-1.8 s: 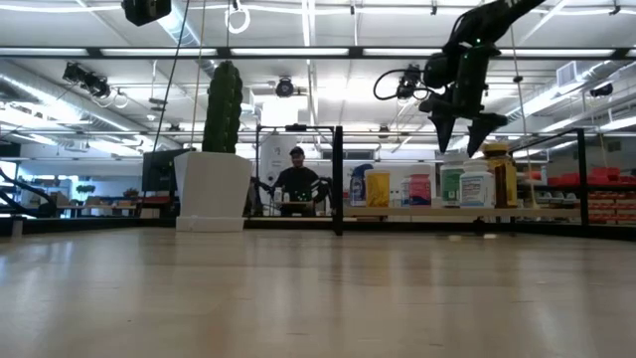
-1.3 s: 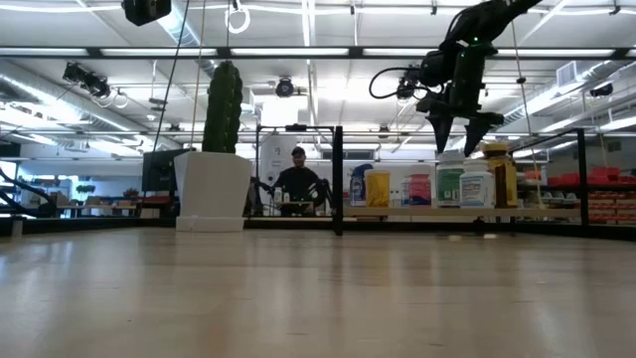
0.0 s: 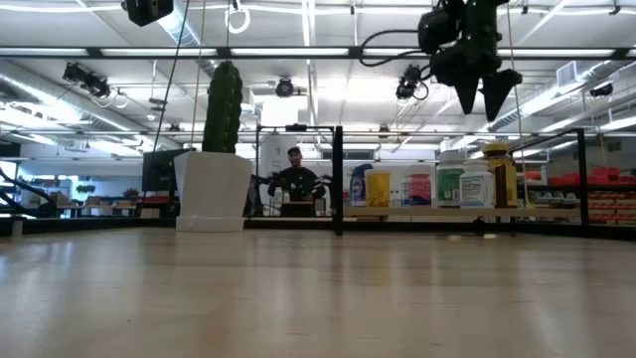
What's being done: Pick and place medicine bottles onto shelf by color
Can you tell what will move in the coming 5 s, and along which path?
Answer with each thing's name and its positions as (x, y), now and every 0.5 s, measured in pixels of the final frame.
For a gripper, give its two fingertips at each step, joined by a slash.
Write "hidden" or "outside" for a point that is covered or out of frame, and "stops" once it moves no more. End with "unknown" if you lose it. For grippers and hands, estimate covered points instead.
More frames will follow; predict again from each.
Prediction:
robot's right gripper: (467, 115)/(490, 121) (486, 58)/(504, 78) outside/(596, 21) outside outside outside outside outside outside outside outside

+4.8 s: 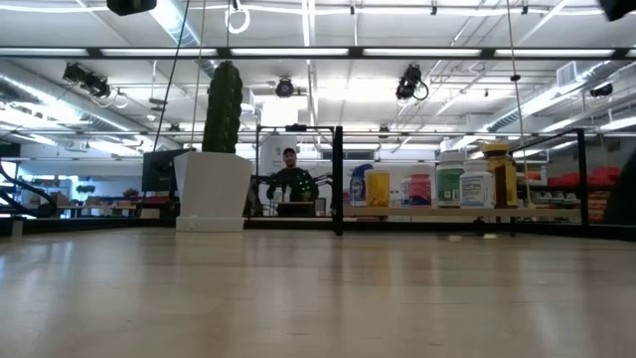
white medicine bottle: hidden (630, 131) (586, 146) (560, 156) (549, 164) (540, 175) (532, 177) (526, 179) stops
robot's right gripper: outside outside/(634, 108) (597, 117)/(572, 123) (566, 132)/(548, 134) (554, 139)/(542, 140) (539, 157)/(531, 157) (521, 158)/(519, 158) stops

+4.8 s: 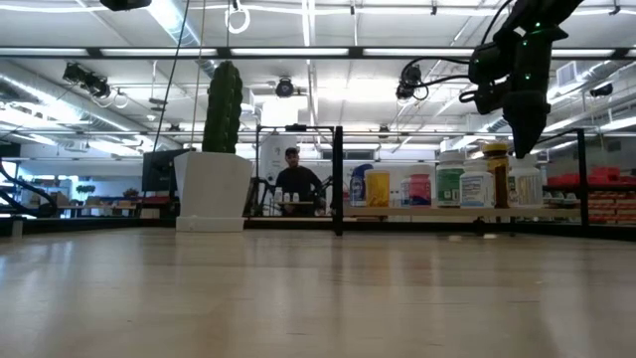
robot's right gripper: (519, 157)/(522, 159) (519, 157)/(522, 159) (519, 153)/(522, 155) (495, 126)/(500, 131) (427, 106)/(433, 111) (418, 142)/(427, 146) (412, 151)/(423, 156) (412, 169)/(424, 172) (414, 171)/(425, 173) (424, 173)/(431, 174) (428, 171)/(435, 173)

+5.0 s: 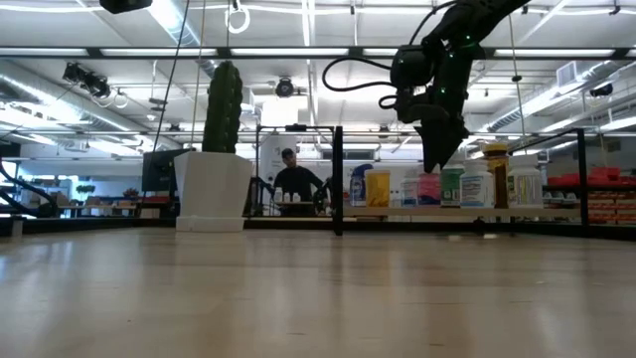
robot's left gripper: outside outside outside outside outside outside outside outside outside outside (158, 37)/(158, 37)
robot's right gripper: (428, 171)/(435, 173) (426, 169)/(433, 171) (424, 158)/(432, 162) (426, 166)/(434, 169) (424, 166)/(432, 169) (424, 166)/(433, 169) (423, 166)/(435, 169) (431, 132)/(443, 141) (448, 76)/(451, 80) (465, 89)/(465, 89) (484, 93)/(484, 93)

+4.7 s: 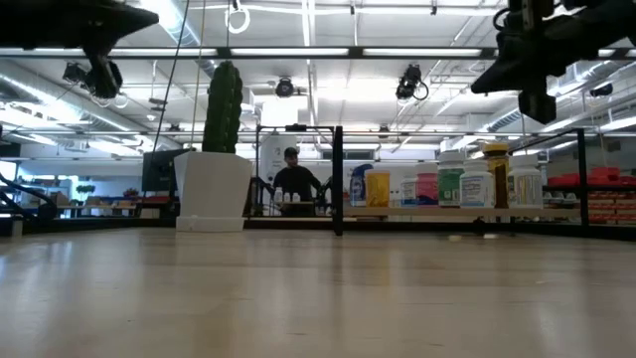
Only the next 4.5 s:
robot's left gripper: (159, 16)/(159, 16) (161, 49)/(161, 48) (166, 66)/(166, 66) (163, 59)/(163, 59) (172, 75)/(172, 75) (177, 86)/(176, 81) stops
robot's right gripper: (470, 92)/(470, 92) (490, 110)/(490, 110) (480, 127)/(480, 127) (481, 118)/(481, 118) (486, 109)/(486, 109) stops

